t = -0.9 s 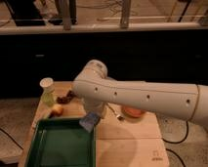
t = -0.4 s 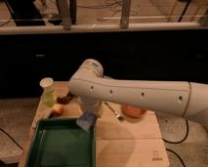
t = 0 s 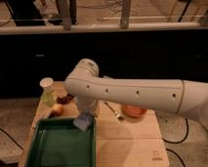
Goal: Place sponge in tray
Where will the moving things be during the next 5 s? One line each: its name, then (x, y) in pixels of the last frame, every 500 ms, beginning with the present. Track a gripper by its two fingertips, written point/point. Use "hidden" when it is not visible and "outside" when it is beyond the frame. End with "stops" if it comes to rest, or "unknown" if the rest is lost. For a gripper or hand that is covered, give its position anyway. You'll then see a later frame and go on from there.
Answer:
blue sponge: (84, 121) (81, 121) (78, 120) (75, 120) (73, 120) (71, 119) (69, 120) (69, 122) (69, 125) (71, 127) (72, 127)
robot's right gripper: (89, 116)/(87, 115) (86, 116)/(84, 115) (83, 115)/(81, 115) (80, 115)/(77, 115) (77, 115)/(75, 115) (75, 115)/(73, 115) (73, 117)/(71, 117) (73, 119)/(70, 119) (73, 122)/(71, 122) (74, 124)/(72, 124) (75, 125)/(73, 125)

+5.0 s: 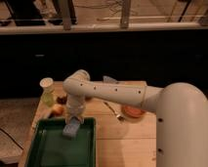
blue sponge: (72, 127) (72, 128) (72, 127) (73, 127) (74, 129) (76, 132) (77, 137) stops
robot's right gripper: (75, 125)/(73, 125) (75, 125)/(73, 125) (76, 125)/(72, 125) (81, 125)/(68, 125) (87, 124)/(63, 124) (83, 125)/(66, 125) (79, 125)/(71, 125) stops

